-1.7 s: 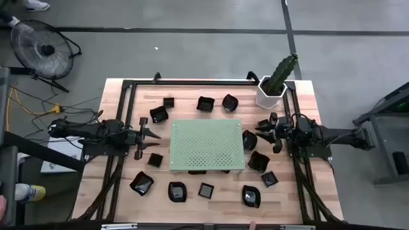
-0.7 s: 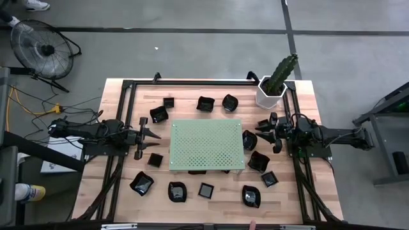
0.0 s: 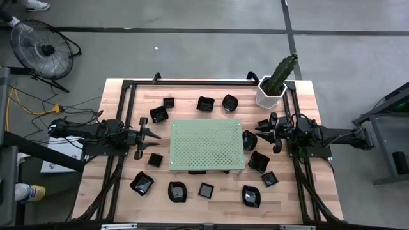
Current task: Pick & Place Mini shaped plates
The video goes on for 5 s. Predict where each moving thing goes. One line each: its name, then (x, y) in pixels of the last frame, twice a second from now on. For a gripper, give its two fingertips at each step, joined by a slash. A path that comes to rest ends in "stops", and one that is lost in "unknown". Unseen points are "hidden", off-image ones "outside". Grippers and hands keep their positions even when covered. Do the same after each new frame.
robot's right gripper: (255, 133)/(255, 129) (256, 131)/(256, 126) (258, 121)/(258, 117) (257, 103)/(260, 99) (243, 82)/(247, 78) (230, 83)/(234, 80) (233, 89)/(236, 87) (235, 90)/(238, 87) (237, 95)/(241, 92) (233, 98)/(240, 94) (232, 98)/(239, 95)

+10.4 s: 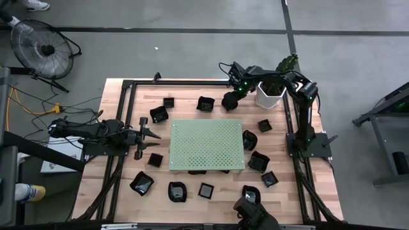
black leaf-shaped mini plate: (229, 103) (229, 100) (232, 86) (236, 91) (234, 107) (231, 120) (229, 130) (226, 141) stops
robot's right gripper: (234, 101)/(234, 101) (234, 95)/(234, 95) (239, 83)/(239, 83) (242, 86)/(242, 86) (240, 103)/(240, 103) (235, 123)/(235, 123) (234, 133)/(234, 133) (233, 135)/(233, 135) stops

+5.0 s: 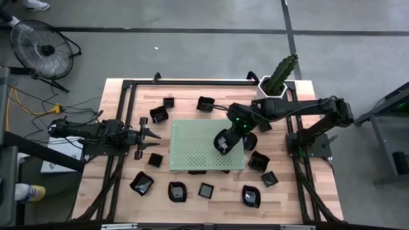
robot's right gripper: (230, 137)/(230, 137) (230, 137)/(231, 136) (229, 136)/(232, 134) (228, 120)/(231, 118) (219, 96)/(222, 94) (220, 88)/(223, 86) (212, 75)/(214, 73) (213, 80)/(215, 77) (211, 86)/(213, 82) (210, 92)/(212, 88) (211, 96)/(212, 93)

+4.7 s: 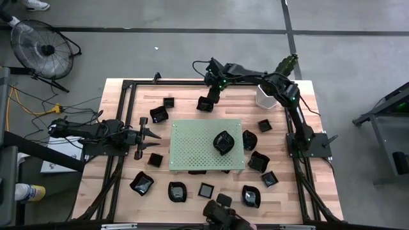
robot's right gripper: (210, 93)/(212, 90) (211, 97)/(212, 93) (212, 99)/(214, 93) (210, 98)/(212, 92) (207, 99)/(210, 93) (207, 101)/(210, 95) (207, 102)/(209, 97) (208, 101)/(208, 99) (208, 100)/(208, 100) stops

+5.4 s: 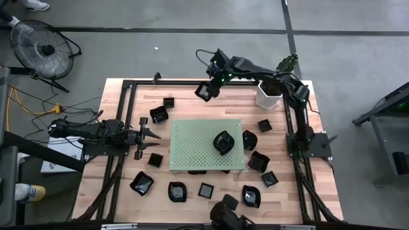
black wavy square mini plate: (204, 92) (210, 79) (208, 98) (204, 114) (200, 129) (198, 136) (198, 141) (198, 142) (199, 140) stops
robot's right gripper: (211, 85)/(211, 85) (217, 73)/(217, 73) (213, 90)/(213, 90) (210, 113)/(210, 113) (202, 123)/(202, 123) (200, 133)/(200, 133) (201, 132)/(201, 132) (201, 133)/(201, 132) (203, 131)/(203, 127) (212, 117)/(212, 113) (242, 113)/(243, 108)

